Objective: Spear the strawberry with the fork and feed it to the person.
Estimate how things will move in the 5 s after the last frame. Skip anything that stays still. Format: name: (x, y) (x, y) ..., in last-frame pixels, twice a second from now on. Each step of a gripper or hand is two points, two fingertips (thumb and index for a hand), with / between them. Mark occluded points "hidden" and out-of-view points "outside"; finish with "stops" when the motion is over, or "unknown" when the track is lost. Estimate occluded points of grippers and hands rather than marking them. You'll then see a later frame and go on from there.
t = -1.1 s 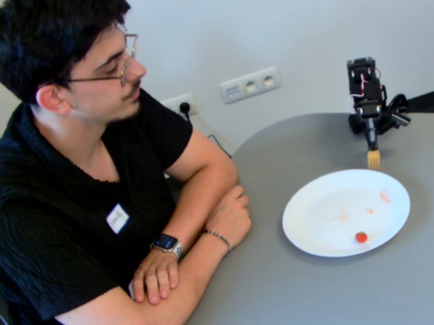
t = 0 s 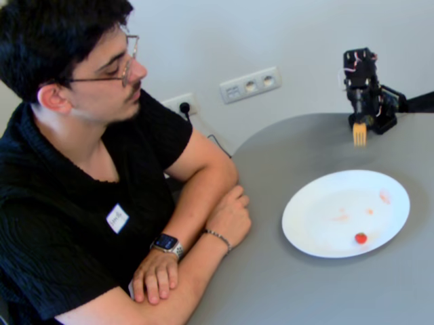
small red strawberry: (361, 238) (361, 238) (361, 238) (361, 238) (360, 238) (360, 238) (360, 235) (361, 234) (353, 222) (308, 180) (227, 119)
small wooden fork: (359, 131) (362, 165) (364, 194) (360, 210) (355, 221) (355, 225) (356, 225) (356, 225) (348, 213) (306, 169) (231, 106)
black robot gripper: (358, 124)/(361, 124) (361, 159)/(364, 159) (362, 188)/(366, 188) (358, 204)/(362, 204) (353, 216)/(357, 216) (353, 220)/(357, 220) (354, 220)/(358, 220) (355, 220)/(358, 220) (347, 207)/(350, 207) (305, 163)/(309, 164) (233, 100)/(236, 103)

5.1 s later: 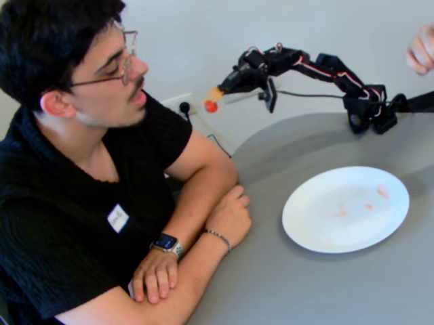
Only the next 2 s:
small red strawberry: (211, 106) (179, 78) hidden hidden hidden
small wooden fork: (216, 93) (187, 67) (181, 71) (227, 95) (286, 124)
black robot gripper: (219, 87)/(222, 91) (192, 64)/(193, 68) (184, 68)/(186, 72) (229, 91)/(232, 94) (286, 117)/(290, 119)
operator's bare hand: (433, 58)/(428, 29) (413, 43)/(414, 11) (403, 53)/(404, 22) outside outside

